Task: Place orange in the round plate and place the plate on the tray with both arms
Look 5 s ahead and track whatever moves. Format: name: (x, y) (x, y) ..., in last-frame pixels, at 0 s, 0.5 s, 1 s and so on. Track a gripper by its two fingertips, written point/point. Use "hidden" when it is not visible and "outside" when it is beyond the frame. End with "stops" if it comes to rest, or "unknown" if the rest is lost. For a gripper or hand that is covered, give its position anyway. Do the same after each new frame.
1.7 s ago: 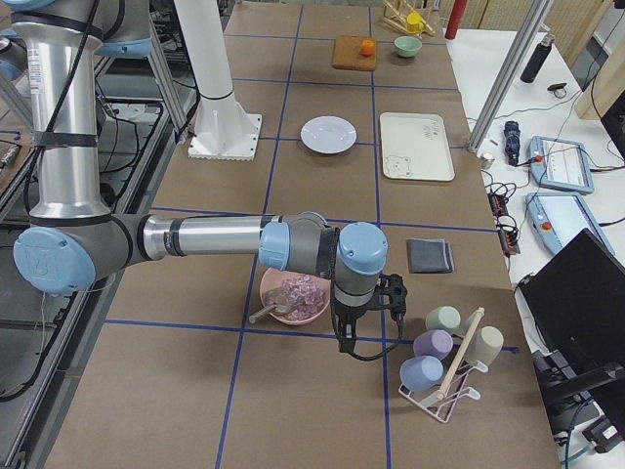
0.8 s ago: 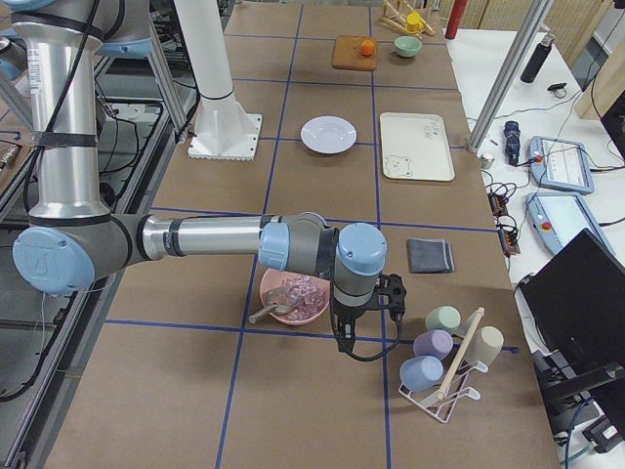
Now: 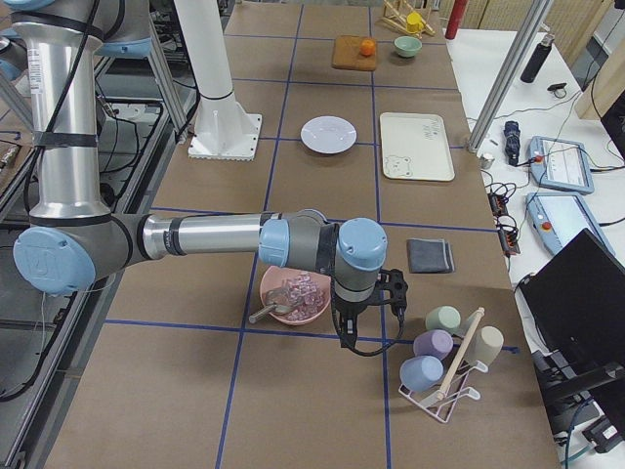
orange: (367, 48) (367, 48) (367, 48) (367, 48) (367, 48) (367, 48) (367, 48) (367, 48) (375, 43) (356, 65) (336, 91)
robot's left gripper: outside (356, 1)/(354, 10) (358, 20)/(357, 30) (367, 31)/(366, 40) (366, 39)/(365, 49) (365, 41)/(364, 51) (364, 44)/(363, 54) (364, 46)/(363, 53) (372, 40)/(372, 48) (357, 63)/(361, 71) (331, 91)/(335, 100)
robot's right gripper: (344, 303)/(345, 340) (344, 303)/(346, 340) (343, 301)/(346, 337) (344, 298)/(347, 334) (348, 296)/(353, 330) (349, 295)/(355, 328) (348, 294)/(355, 327) (350, 292)/(357, 325) (352, 291)/(359, 324) (352, 291)/(359, 325) (359, 284)/(364, 317)

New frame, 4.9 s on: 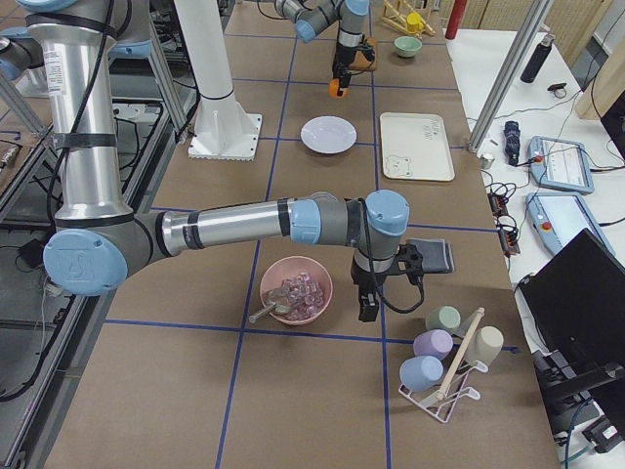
orange: (337, 88) (334, 103) (331, 119) (327, 134) (326, 137) (325, 139) (324, 141) hidden hidden hidden hidden
robot's left gripper: (335, 87)/(339, 95) (327, 111)/(331, 120) (326, 122)/(330, 132) (326, 118)/(330, 129) (348, 90)/(354, 99) (370, 56)/(375, 66) (388, 22)/(389, 34) (396, 2)/(398, 15) (391, 1)/(393, 14) stops
robot's right gripper: (357, 285)/(363, 318) (360, 276)/(365, 309) (361, 269)/(365, 303) (362, 263)/(367, 296) (370, 234)/(375, 266) (373, 196)/(374, 224) (371, 163)/(369, 189) (363, 138)/(359, 162) (354, 132)/(349, 155) (350, 132)/(345, 154) (346, 137)/(340, 159)

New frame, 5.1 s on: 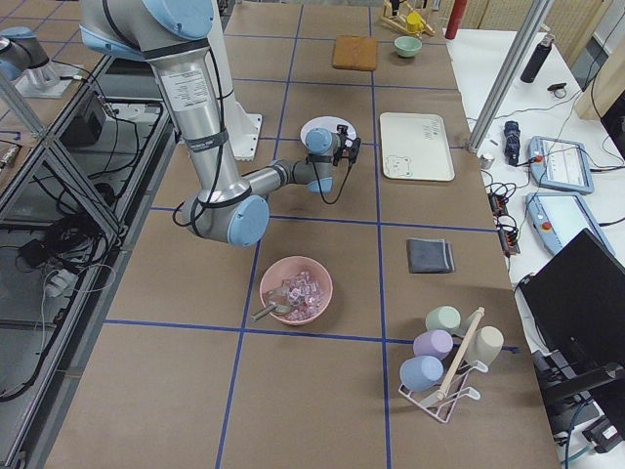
orange: hidden hidden hidden hidden hidden (327, 135) (332, 131) (338, 127) (342, 123) (340, 119) (340, 115)
white round plate: (328, 135) (328, 135) (328, 135) (328, 135) (328, 133) (329, 131) (330, 129) (331, 126) (332, 124) stops
robot's right gripper: (346, 137)/(339, 159) (341, 138)/(335, 160) (339, 135)/(332, 156) (339, 135)/(332, 155) (340, 139)/(335, 151) (340, 139)/(336, 149) (340, 140)/(338, 144) (340, 138)/(339, 141) (341, 136)/(340, 137) (342, 133)/(341, 134) (343, 128)/(343, 130)

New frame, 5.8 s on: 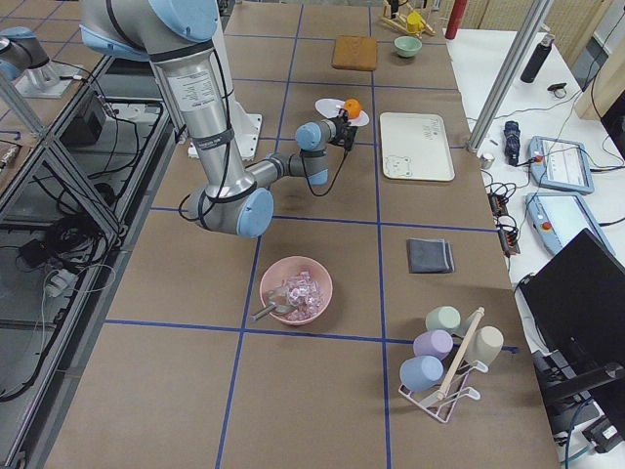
orange: (352, 108) (377, 109) (399, 117) (419, 129) (425, 134) (421, 135) (411, 138) (403, 140) stops
white round plate: (342, 112) (365, 112) (387, 120) (406, 131) (413, 137) (412, 138) stops
robot's left gripper: (387, 5)/(389, 17) (387, 4)/(390, 17) (388, 4)/(391, 17) (389, 4)/(391, 17) (388, 4)/(391, 17) (388, 4)/(391, 17) (388, 4)/(390, 18) (388, 4)/(391, 17) (387, 5)/(389, 18) (381, 6)/(383, 18) outside/(364, 4)
robot's right gripper: (351, 123)/(350, 124) (368, 122)/(367, 123) (397, 128)/(396, 129) (412, 144)/(411, 145) (412, 146)/(411, 147) (410, 146)/(407, 152) (410, 141)/(399, 161) (405, 163)/(397, 184) (405, 203)/(402, 229) (370, 262)/(374, 292) (352, 279)/(357, 311)

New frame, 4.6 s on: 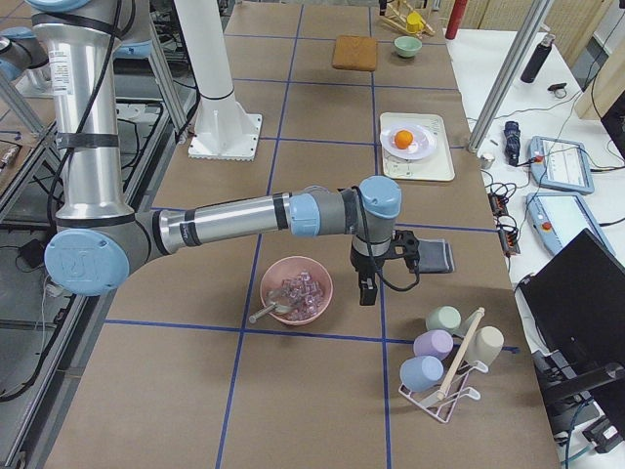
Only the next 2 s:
robot's left gripper: (378, 4)/(379, 16) outside/(358, 2) outside/(342, 2) stops
robot's right gripper: (362, 271)/(366, 301) (352, 281)/(356, 314) (350, 285)/(354, 318) (349, 283)/(352, 316) (343, 291)/(342, 326)

